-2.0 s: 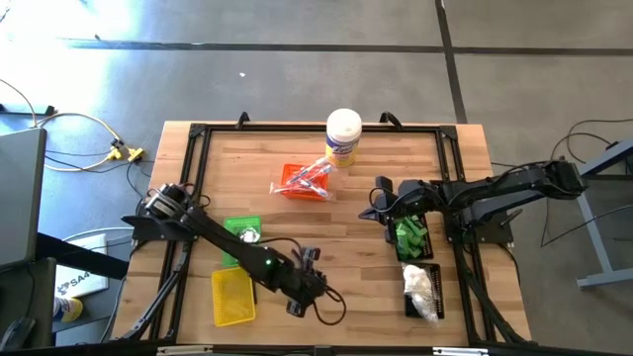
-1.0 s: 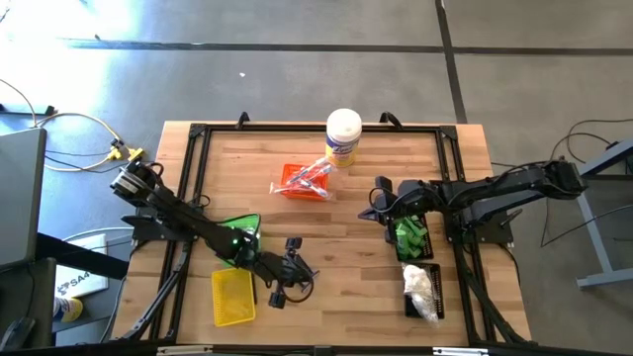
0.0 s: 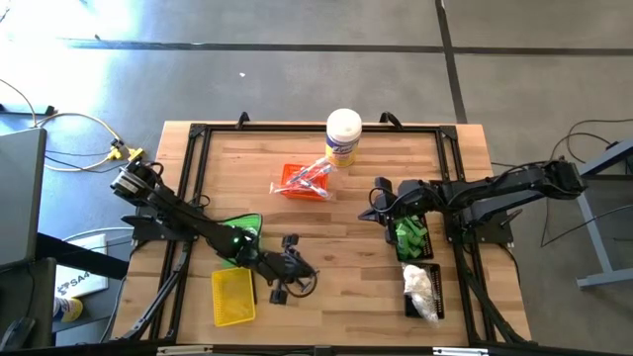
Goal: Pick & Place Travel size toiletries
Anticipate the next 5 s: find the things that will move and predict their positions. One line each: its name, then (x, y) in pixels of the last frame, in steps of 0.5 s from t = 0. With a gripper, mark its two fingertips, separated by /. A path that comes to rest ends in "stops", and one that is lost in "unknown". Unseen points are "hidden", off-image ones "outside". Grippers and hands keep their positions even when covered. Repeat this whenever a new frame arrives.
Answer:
robot's left gripper: (310, 274)/(310, 275) (307, 252)/(306, 265) (303, 254)/(300, 268) (305, 256)/(303, 270) (304, 256)/(302, 270) (303, 257)/(301, 270) (303, 259)/(301, 272) stops

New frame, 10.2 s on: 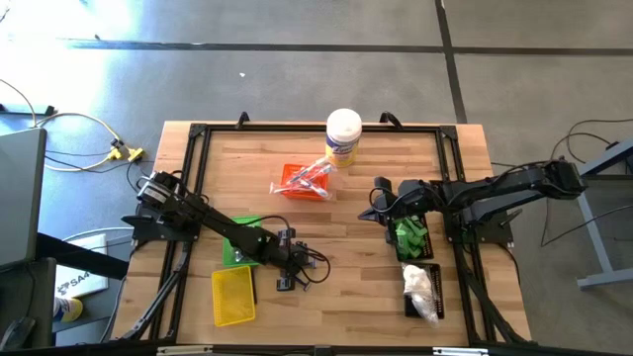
dark disposable razor: (300, 263) hidden hidden hidden (243, 287) (231, 290) (232, 291) hidden hidden hidden (234, 296)
robot's left gripper: (299, 264)/(299, 266) (300, 264)/(300, 266) (292, 264)/(292, 267) (266, 289)/(267, 291) (240, 292)/(242, 293) (230, 293)/(232, 294) (227, 292)/(235, 296) (226, 289)/(235, 294) (239, 281)/(247, 288) (272, 276)/(278, 284) (306, 255)/(311, 265)

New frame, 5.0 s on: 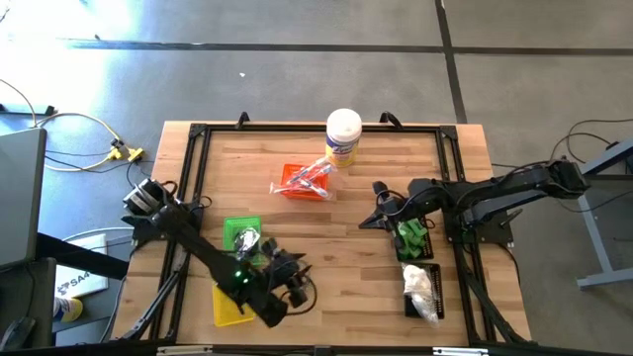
robot's left gripper: (306, 255)/(311, 265) (310, 253)/(315, 263) (305, 269)/(306, 280) (301, 270)/(301, 281) stops

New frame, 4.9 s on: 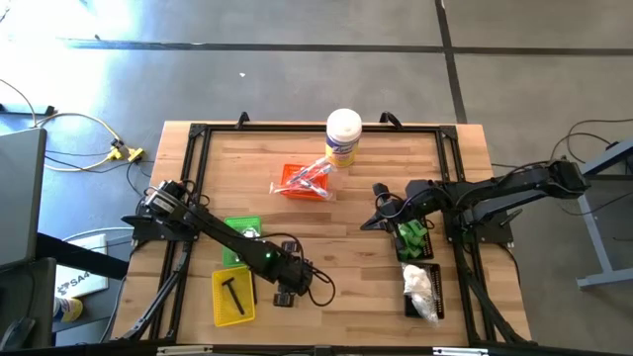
robot's left gripper: (299, 272)/(298, 282) (299, 271)/(298, 281) (299, 272)/(297, 282) (299, 272)/(297, 282) (299, 274)/(297, 284) (298, 275)/(296, 285) (298, 279)/(297, 282) (299, 278)/(299, 280) (280, 275)/(280, 277) (249, 284)/(251, 286) (229, 290)/(232, 291)

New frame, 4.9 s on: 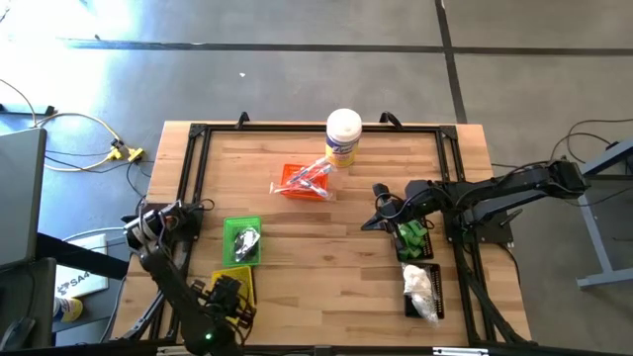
dark disposable razor: hidden hidden hidden hidden (231, 305) (231, 305) (229, 305) (226, 305) (220, 306) stops
yellow basket: (233, 297) (233, 297) (233, 297) (233, 297) (233, 297) (233, 297) (231, 297) (228, 297) (221, 298) (216, 298) (216, 298)
robot's left gripper: (230, 290)/(232, 291) (232, 290)/(234, 291) (229, 287)/(237, 292) (236, 284)/(245, 288) (262, 278)/(269, 283) (287, 278)/(287, 278) (276, 286)/(276, 286) (258, 284)/(258, 284) (241, 291)/(241, 291) (249, 285)/(249, 285) (258, 287)/(258, 287)

